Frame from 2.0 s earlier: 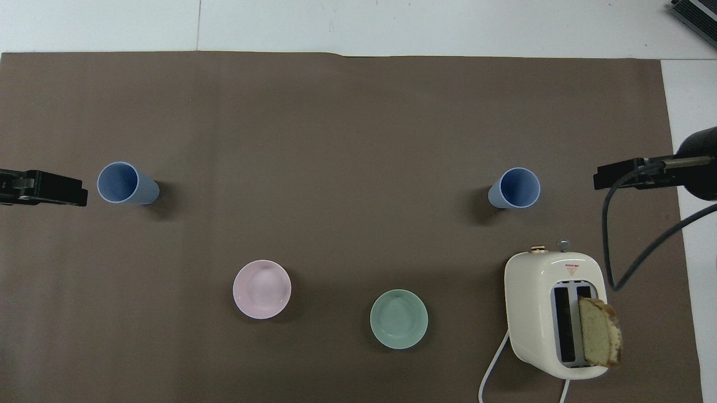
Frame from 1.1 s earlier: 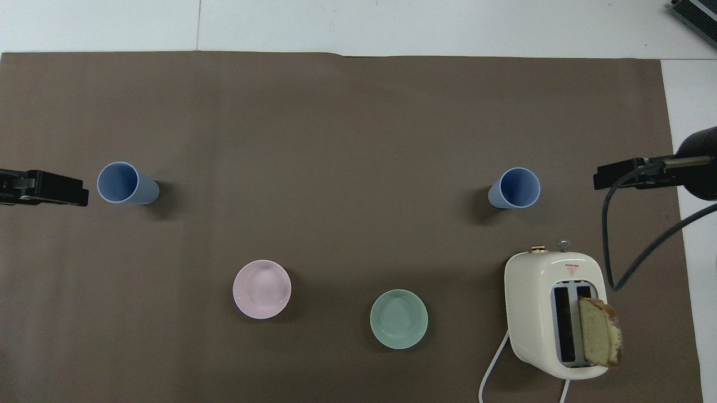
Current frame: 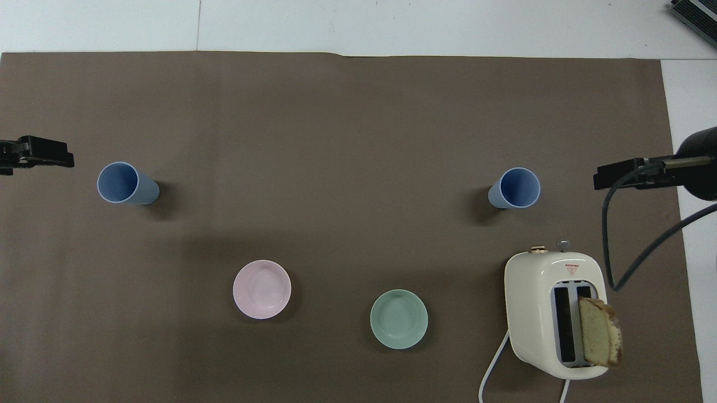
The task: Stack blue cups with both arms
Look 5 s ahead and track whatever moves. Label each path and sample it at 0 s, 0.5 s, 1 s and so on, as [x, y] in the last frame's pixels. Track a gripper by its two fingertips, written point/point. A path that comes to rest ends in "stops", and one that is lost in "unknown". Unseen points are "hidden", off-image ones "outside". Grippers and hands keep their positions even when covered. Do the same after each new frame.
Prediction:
blue cup: [127, 185] [127, 185] [127, 185] [126, 181] [122, 161] [183, 138] [281, 160] [304, 165] [331, 181] [335, 187] [335, 187]
robot's left gripper: [63, 160]/[3, 168] [80, 164]/[30, 173] [104, 176]/[59, 185] [104, 181]/[85, 185] [97, 166]/[95, 166] [141, 140]/[139, 141] [251, 162]/[248, 163] [306, 176]/[303, 176] [314, 183]/[312, 184] [319, 184]/[310, 187] [314, 167]/[273, 180]

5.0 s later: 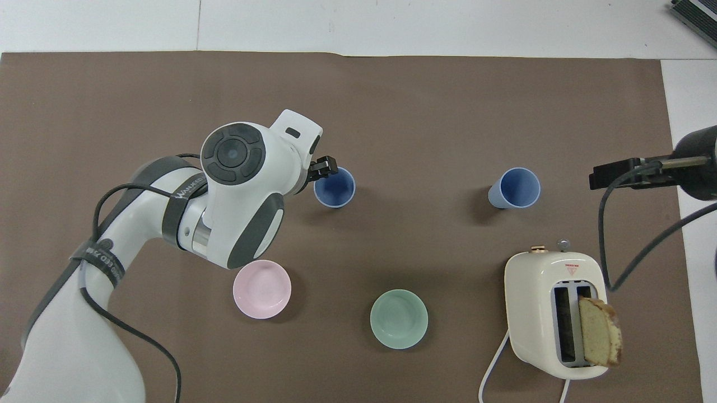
blue cup: [515, 189] [515, 189] [515, 189] [515, 189] hidden hidden hidden [505, 184] [499, 181] hidden hidden
robot's left gripper: [318, 170]/[279, 182] [221, 162]/[171, 169] [145, 167]/[93, 170] [93, 178]/[31, 176] [73, 192]/[4, 188] [76, 193]/[7, 191] [78, 197]/[11, 194] [70, 196]/[2, 195] stops
robot's right gripper: [653, 178]/[592, 181] [582, 154]/[531, 158] [530, 163]/[487, 168] [507, 183]/[466, 190] [511, 192]/[472, 198] [500, 200]/[480, 203] [499, 198]/[495, 199] [494, 186]/[492, 187] [434, 160]/[432, 160] [375, 171]/[372, 172] [325, 179]/[322, 180]

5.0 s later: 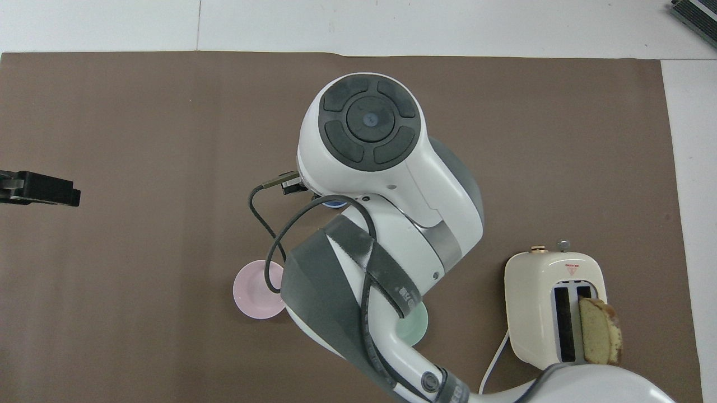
robot's right gripper: [326, 180]/[323, 181] [320, 177]/[318, 178] [323, 184]/[320, 185] [325, 189]/[322, 190] [328, 194]/[326, 194] [329, 191]/[326, 191] [330, 187]/[324, 189] [336, 186]/[319, 190] [371, 165]/[328, 175] [457, 140]/[405, 144] [538, 140]/[478, 143]

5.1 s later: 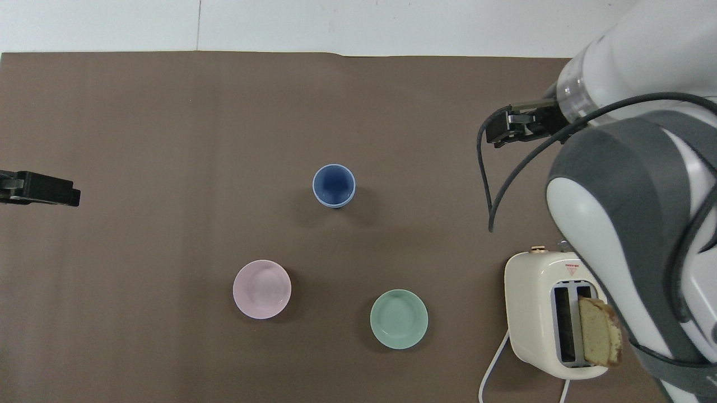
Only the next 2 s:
robot's right gripper: [555, 137]/[494, 141] [647, 139]/[582, 145] [668, 143]/[603, 147] [655, 149]/[593, 153] [646, 151]/[586, 153]

